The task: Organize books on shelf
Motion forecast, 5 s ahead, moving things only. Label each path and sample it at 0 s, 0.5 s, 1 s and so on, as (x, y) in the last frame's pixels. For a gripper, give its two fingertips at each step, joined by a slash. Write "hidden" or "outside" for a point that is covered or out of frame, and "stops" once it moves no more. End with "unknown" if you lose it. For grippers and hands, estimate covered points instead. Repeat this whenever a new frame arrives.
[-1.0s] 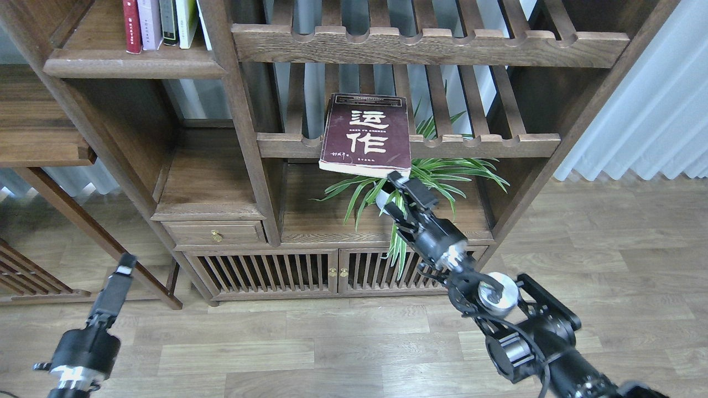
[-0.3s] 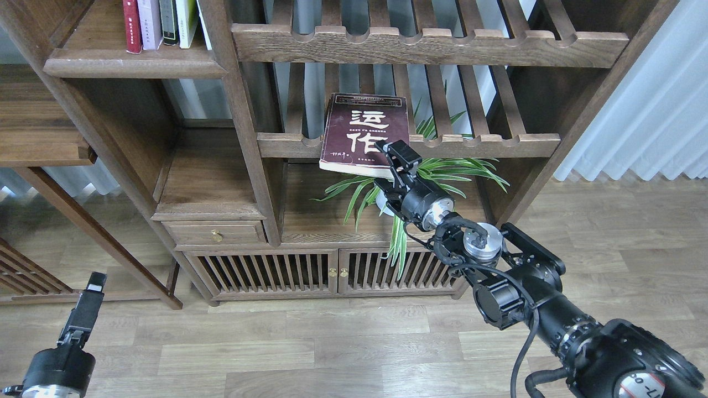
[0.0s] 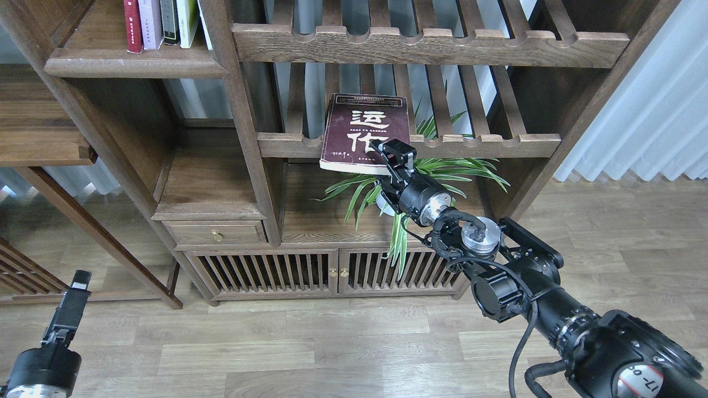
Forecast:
maroon book with white Chinese characters: (366, 135) (363, 134) (333, 153) (309, 229) (303, 290) (298, 309) (302, 311) (308, 305) (203, 257) (120, 117) (55, 4)
robot's left gripper: (49, 273)/(109, 286) (39, 272)/(100, 285) (63, 255)/(123, 265) (148, 246)/(195, 258) (188, 262)/(230, 277) (240, 280)/(275, 298) (283, 289)/(294, 295) (279, 291)/(282, 293) (111, 212)/(115, 214) outside outside
robot's right gripper: (379, 157)/(363, 164) (372, 161)/(369, 162) (323, 211)/(321, 212) (323, 300)/(321, 302) (321, 322)/(319, 325) (312, 337)/(310, 340) (312, 337)/(310, 340) (324, 325)/(304, 355) (335, 327)/(309, 373) stops

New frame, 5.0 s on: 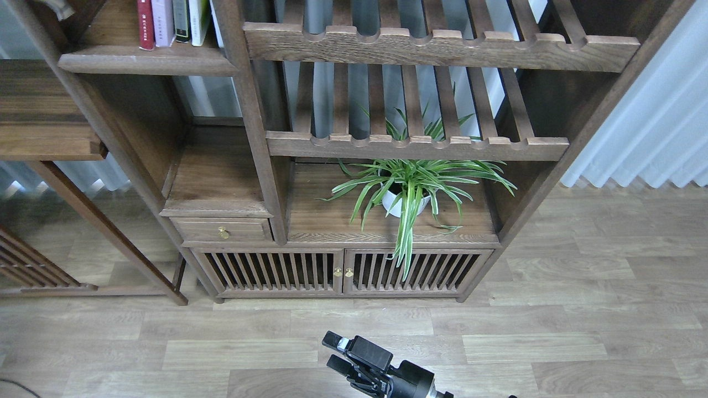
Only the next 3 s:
maroon book with white Chinese characters: (55, 4) (114, 11) (116, 10) (113, 14) (103, 19) (89, 20) (84, 19)
thin red book: (145, 23) (131, 23) (131, 23) (128, 22) (111, 23) stops
robot's right gripper: (338, 327)/(312, 373) (338, 327)/(311, 372) (337, 326)/(311, 372) (337, 326)/(310, 371) (336, 326)/(310, 371) (338, 323)/(311, 368) (371, 266)/(337, 298)

